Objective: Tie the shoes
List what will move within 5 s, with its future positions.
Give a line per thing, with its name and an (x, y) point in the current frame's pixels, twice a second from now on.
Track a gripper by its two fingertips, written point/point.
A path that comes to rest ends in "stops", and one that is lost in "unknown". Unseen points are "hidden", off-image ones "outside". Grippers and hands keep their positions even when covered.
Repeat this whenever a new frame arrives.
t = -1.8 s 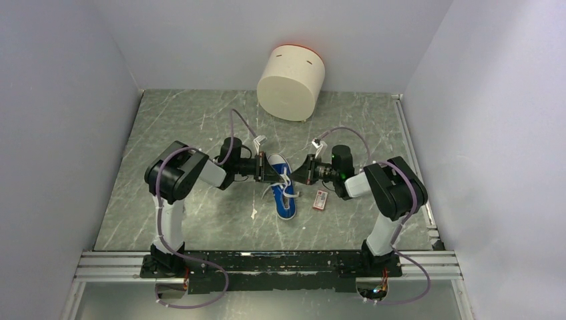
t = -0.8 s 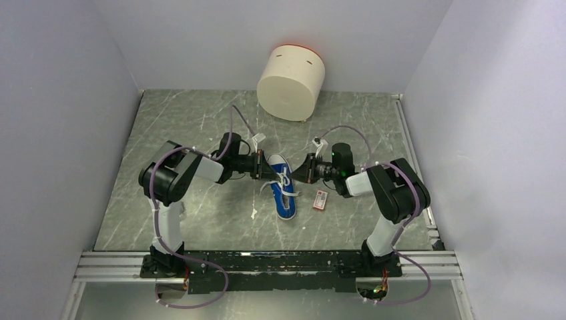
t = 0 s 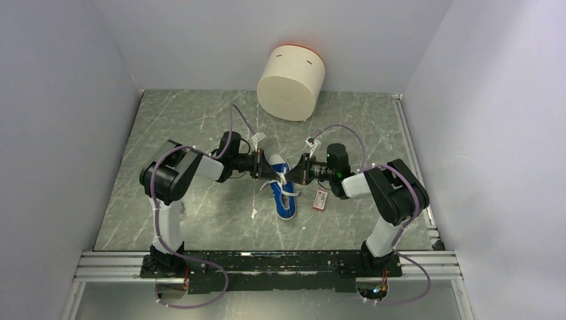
robot's left gripper: (279, 178)/(280, 178) (280, 177)/(280, 177) (280, 177)/(280, 177) (280, 178)/(280, 178) (276, 180)/(278, 180) (274, 176)/(278, 175) (272, 178)/(275, 178) (272, 181)/(272, 181) (267, 185)/(267, 185) (262, 193)/(262, 193) (258, 196)/(258, 196)
robot's right gripper: (282, 177)/(283, 177) (280, 180)/(281, 180) (280, 179)/(282, 179) (278, 181)/(279, 180) (282, 178)/(282, 178) (283, 180)/(283, 180) (283, 181)/(283, 181) (282, 181)/(282, 181) (287, 177)/(287, 177) (290, 177)/(290, 177) (290, 167)/(290, 167)

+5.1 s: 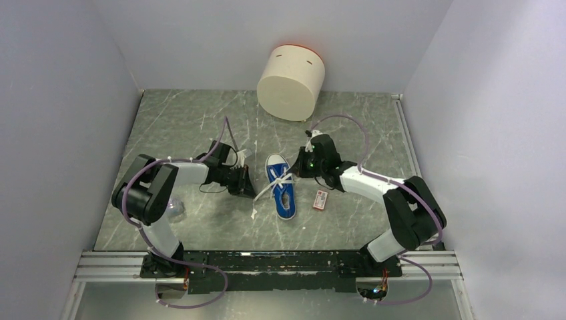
robot's left gripper: (256, 197)/(257, 197) (253, 200)/(253, 200) (252, 201)/(253, 201) (234, 187)/(250, 189) (243, 173)/(256, 177) (268, 184)/(274, 188) (267, 191)/(268, 191) (255, 213)/(257, 214) (263, 182)/(271, 181) (266, 189)/(270, 188) (267, 189)/(268, 189)
robot's right gripper: (291, 169)/(291, 169) (298, 169)/(298, 169) (298, 179)/(298, 179) (291, 165)/(305, 165) (296, 171)/(312, 171) (317, 159)/(337, 161) (309, 169)/(323, 171) (281, 167)/(293, 168) (283, 171)/(292, 173) (284, 174)/(288, 175) (284, 173)/(287, 174)

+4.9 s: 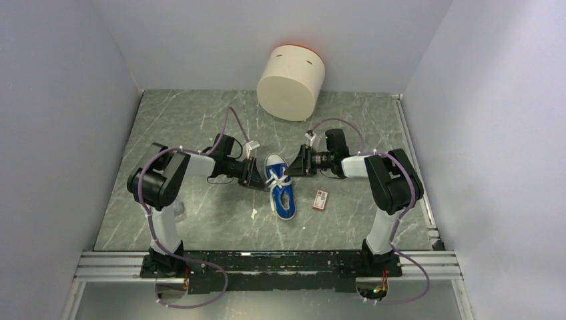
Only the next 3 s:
robot's left gripper: (267, 190)/(268, 190) (264, 192)/(264, 192) (257, 203)/(257, 203) (256, 203)/(257, 203) (241, 188)/(257, 187) (227, 125)/(247, 131) (185, 52)/(216, 70)
robot's right gripper: (284, 173)/(287, 174) (288, 172)/(288, 172) (295, 174)/(295, 174) (298, 177)/(298, 177) (294, 162)/(307, 167) (318, 126)/(341, 127) (358, 92)/(388, 96)

